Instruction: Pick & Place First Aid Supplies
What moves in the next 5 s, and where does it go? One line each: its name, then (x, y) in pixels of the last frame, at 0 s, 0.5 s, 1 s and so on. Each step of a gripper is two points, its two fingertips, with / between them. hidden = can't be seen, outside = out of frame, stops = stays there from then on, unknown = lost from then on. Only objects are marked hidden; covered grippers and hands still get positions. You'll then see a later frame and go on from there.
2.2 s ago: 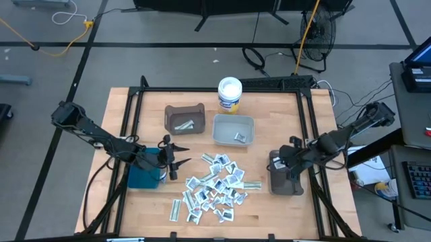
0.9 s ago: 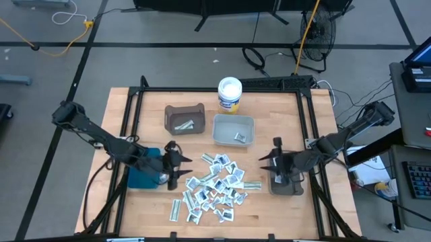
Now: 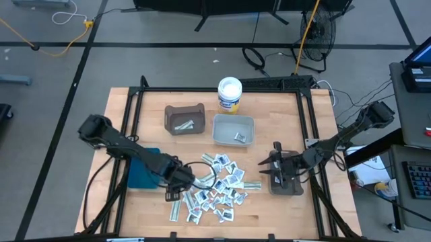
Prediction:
robot's left gripper: (175, 178)/(175, 186) (166, 177)/(166, 183) (166, 177)/(165, 184) (163, 175)/(161, 181) (164, 174)/(162, 180) (164, 174)/(162, 181) (162, 176)/(160, 181) (164, 177)/(164, 177) (215, 177)/(215, 178) (233, 168)/(231, 179) (223, 165)/(221, 177)
robot's right gripper: (259, 171)/(258, 165) (260, 172)/(258, 165) (259, 172)/(258, 166) (259, 172)/(258, 166) (260, 172)/(258, 166) (260, 172)/(258, 166) (259, 172)/(258, 166) (259, 172)/(258, 166) (259, 172)/(258, 166) (259, 172)/(258, 166) (253, 179)/(251, 173)

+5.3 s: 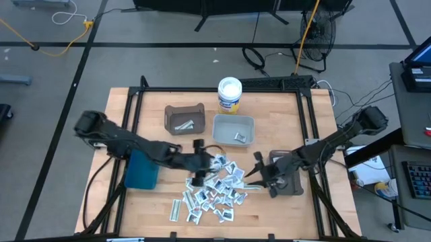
small white sachet: (238, 174) hidden hidden hidden hidden hidden (233, 171) (241, 169) (249, 166) (257, 164) (268, 166)
robot's left gripper: (214, 158)/(214, 168) (196, 156)/(197, 167) (191, 160)/(192, 172) stops
robot's right gripper: (247, 184)/(244, 178) (235, 192)/(232, 186) (231, 189)/(229, 183) (233, 189)/(230, 179) (232, 183)/(230, 175) (232, 180)/(231, 176) (232, 178)/(232, 178) (231, 178)/(231, 178) (237, 173)/(237, 173) (260, 166)/(260, 166) (284, 163)/(284, 163)

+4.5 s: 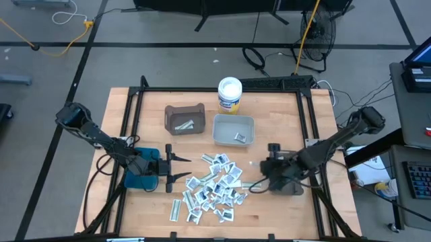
small white sachet: (257, 164) (268, 166) (279, 169) (288, 171) hidden hidden hidden hidden hidden hidden hidden
robot's left gripper: (191, 161)/(192, 173) (191, 162)/(192, 173) (191, 162)/(192, 173) (191, 162)/(192, 173) (192, 158)/(193, 169) (198, 162)/(199, 172) (197, 170)/(200, 179) (201, 181)/(201, 191) (186, 184)/(189, 192) (192, 178)/(194, 187) (196, 180)/(198, 189)
robot's right gripper: (260, 166)/(260, 166) (284, 163)/(284, 163) (292, 162)/(292, 162) (293, 165)/(296, 160) (282, 159)/(285, 152) (264, 158)/(268, 151) (264, 159)/(266, 152) stops

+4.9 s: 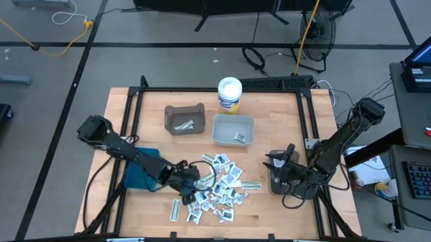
robot's left gripper: (197, 180)/(199, 189) (196, 180)/(198, 189) (195, 181)/(196, 186) (193, 183)/(195, 190) (193, 184)/(194, 188) (193, 184)/(194, 188) (191, 182)/(192, 186) (193, 184)/(193, 184) (203, 178)/(203, 178) (216, 140)/(216, 140) (224, 132)/(224, 132)

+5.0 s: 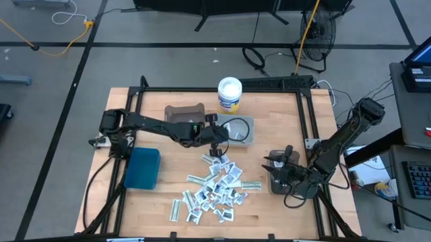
robot's left gripper: (224, 132)/(224, 132) (222, 124)/(224, 133) (202, 134)/(204, 143) (186, 154)/(188, 162) (183, 161)/(184, 169) stops
robot's right gripper: (262, 165)/(264, 157) (262, 165)/(264, 157) (257, 169)/(258, 162) (243, 172)/(242, 164) (232, 177)/(230, 170) (236, 171)/(236, 164) (236, 172)/(237, 166) (234, 173)/(235, 167) (236, 174)/(237, 168) (237, 176)/(237, 171) (238, 172)/(238, 172)

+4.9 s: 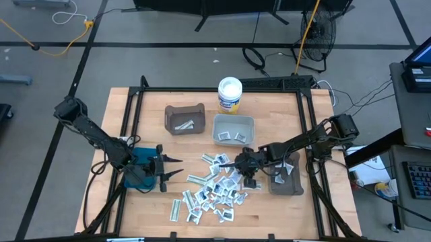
white square wipe packet: (236, 175) (234, 172) (232, 168) (244, 167) (256, 165) (267, 164) (276, 164) (283, 164) (280, 165) stops
robot's right gripper: (238, 173)/(238, 173) (238, 172)/(238, 172) (237, 167)/(237, 167) (240, 164)/(240, 164) (250, 162)/(250, 162) (272, 163)/(272, 163) (287, 164)/(287, 164) (289, 164)/(289, 164) (286, 167)/(286, 167) (285, 165)/(285, 164) (282, 165)/(284, 161)

